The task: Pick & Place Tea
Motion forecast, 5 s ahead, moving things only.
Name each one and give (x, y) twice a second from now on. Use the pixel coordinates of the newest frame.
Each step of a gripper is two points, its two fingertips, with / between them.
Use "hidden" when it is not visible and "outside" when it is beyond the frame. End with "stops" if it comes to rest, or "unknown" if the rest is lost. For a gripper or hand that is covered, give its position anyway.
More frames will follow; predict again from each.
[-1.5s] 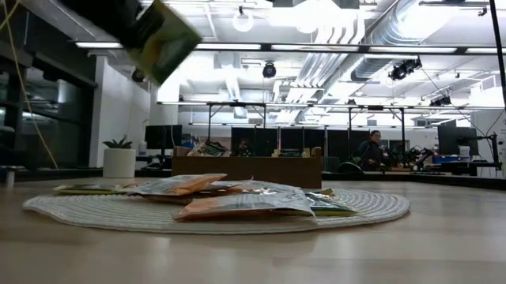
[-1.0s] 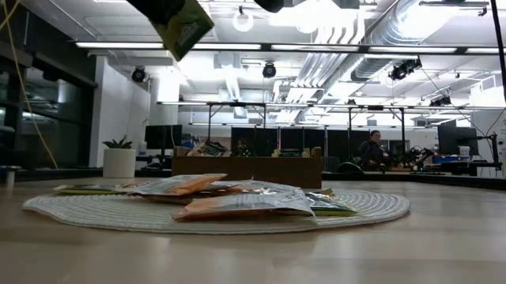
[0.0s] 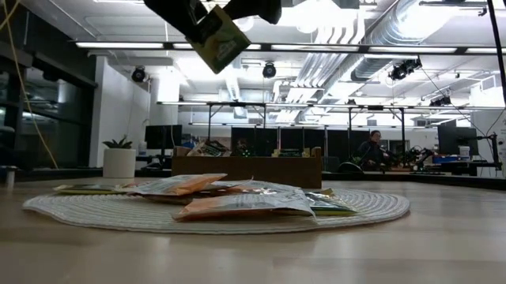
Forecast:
yellow-green tea packet: (217, 39) (218, 39) (218, 39) (217, 39) (222, 44) (241, 59) (269, 88) (278, 114) (291, 148) (294, 155) (292, 159)
robot's left gripper: (197, 24)/(197, 24) (197, 24)/(197, 24) (198, 24)/(198, 24) (200, 23)/(200, 23) (202, 24)/(200, 23) (200, 28)/(191, 21) (167, 25)/(159, 21) (165, 40)/(156, 36) (166, 42)/(159, 36) (175, 35)/(169, 28) (175, 36)/(169, 28)
robot's right gripper: outside/(214, 18) (211, 3)/(219, 21) (210, 4)/(214, 12) (212, 6)/(212, 6) (214, 12)/(214, 12) (242, 41)/(242, 41) (270, 72)/(270, 72) (282, 99)/(282, 99) (298, 130)/(298, 131) (299, 133)/(299, 133) (297, 142)/(297, 142)

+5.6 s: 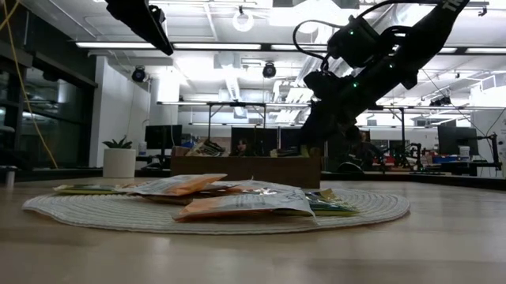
robot's left gripper: (170, 39)/(163, 31) (155, 52)/(147, 46) (121, 95)/(112, 85) (96, 113)/(85, 102) (81, 131)/(68, 119) (77, 142)/(62, 129) (76, 143)/(61, 130) (76, 143)/(62, 130) (68, 143)/(54, 128) (50, 160)/(48, 144) (49, 170)/(52, 153)
robot's right gripper: (294, 142)/(297, 145) (273, 104)/(279, 113) (250, 45)/(251, 46) (167, 74)/(167, 75) (94, 140)/(94, 140) (101, 153)/(101, 153) (99, 162)/(99, 162) (98, 172)/(98, 172) (102, 194)/(102, 194) (105, 197)/(105, 197) (101, 195)/(101, 195)

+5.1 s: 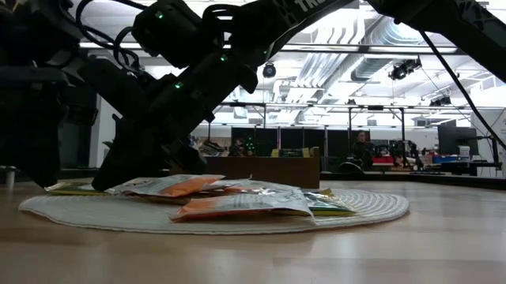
yellow-green tea packet: (81, 189) (76, 190) (71, 190) (66, 188) (61, 186) (76, 176) (127, 134) (175, 78) (189, 59) (185, 62) (184, 62)
yellow-green tea packet: (318, 204) (323, 204) (328, 204) (329, 205) stops
orange and white tea packet: (243, 206) (248, 207) (254, 208) (257, 208) (260, 208) stops
robot's left gripper: (47, 174)/(50, 157) (60, 176)/(64, 157) (58, 169)/(61, 149) (49, 156)/(49, 155) (51, 150)/(51, 150) (59, 148)/(59, 148) (119, 91)/(119, 91) (166, 33)/(166, 33) stops
robot's right gripper: (100, 195)/(100, 195) (97, 196)/(97, 196) (96, 197)/(96, 197) (96, 197)/(96, 197) (93, 192)/(93, 192) (103, 134)/(109, 140) (157, 36)/(164, 52) (207, 13)/(209, 28) (192, 4)/(197, 26) (185, 26)/(195, 49) (183, 36)/(190, 51)

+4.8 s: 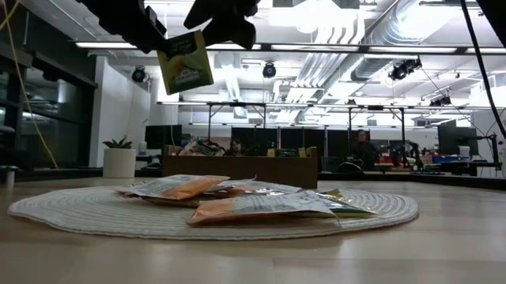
yellow-green tea packet: (184, 62) (183, 62) (183, 62) (205, 73) (252, 96) (281, 98) (282, 122) (289, 142) (289, 143) (285, 157) (286, 162)
robot's left gripper: (167, 31)/(167, 31) (166, 30)/(166, 30) (168, 31)/(168, 31) (170, 45)/(157, 33) (153, 56)/(141, 46) (135, 45)/(123, 34) (144, 44)/(134, 34) (148, 48)/(139, 37) (157, 49)/(149, 37) (166, 40)/(159, 25) (192, 43)/(182, 21)
robot's right gripper: (185, 27)/(192, 45) (183, 41)/(188, 51) (189, 47)/(189, 47) (214, 67)/(214, 67) (257, 88)/(257, 88) (287, 86)/(287, 86) (283, 110)/(283, 110) (293, 132)/(293, 132) (293, 134)/(293, 134) (288, 125)/(290, 130) (304, 81)/(307, 88)

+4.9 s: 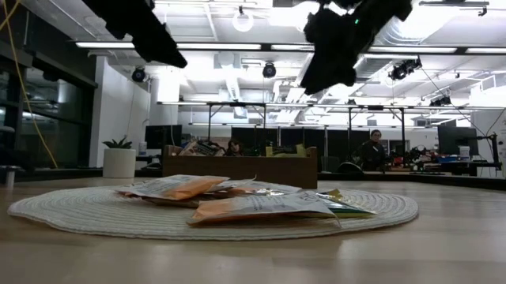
yellow-green tea packet: (332, 205) (332, 205) (332, 205) (332, 205) (332, 205) (332, 205) (332, 205) (333, 206) (332, 206) (327, 205) (321, 204)
robot's left gripper: (184, 47)/(175, 28) (225, 31)/outside (279, 18)/(278, 15) (355, 40)/(355, 40) (338, 105)/(338, 105) (339, 132)/(339, 132) (339, 135)/(339, 135) (339, 135)/(339, 135) (343, 172)/(343, 172) (326, 182)/(326, 182) (323, 184)/(323, 184)
robot's right gripper: (300, 88)/(304, 95) (324, 81)/(324, 81) (335, 83)/(335, 84) (355, 103)/(356, 106) (348, 98)/(348, 99) (348, 98)/(348, 99) (347, 99)/(347, 99) (346, 95)/(346, 97) (348, 95)/(348, 97) (359, 105)/(360, 126) (323, 148)/(335, 186)

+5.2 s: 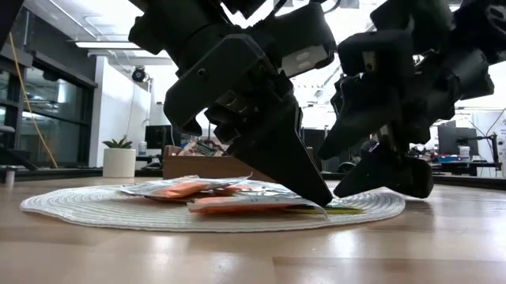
yellow-green tea packet: (319, 204) (319, 202) (318, 200) (318, 200) (318, 201) (313, 202) (307, 195) (305, 164) (302, 132) (294, 98) (285, 76)
round white woven placemat: (213, 207) (204, 207) (196, 207) stops
wooden tea box: (240, 169) (234, 168) (229, 168) stops
orange and white tea packet: (256, 204) (254, 206) (251, 208) (252, 209) (250, 210) (240, 210) (227, 210) stops
orange and white tea packet: (168, 189) (148, 192) (128, 195) (125, 196) (123, 196) (119, 196) stops
robot's left gripper: (323, 184)/(323, 184) (322, 186)/(322, 186) (322, 186)/(322, 186) (323, 186)/(323, 186) (323, 186)/(323, 186) (315, 170)/(312, 172) (265, 126)/(252, 127) (206, 108)/(190, 108) (171, 107)/(156, 97) (180, 91)/(165, 75) (174, 57)/(159, 32)
robot's right gripper: (321, 158)/(335, 194) (321, 169)/(341, 201) (316, 177)/(332, 216) (309, 179)/(318, 200) (318, 188)/(318, 188) (318, 186)/(318, 187) (315, 186)/(315, 186) (305, 172)/(305, 172) (320, 126)/(320, 126) (308, 77)/(308, 77) (288, 73)/(288, 73)

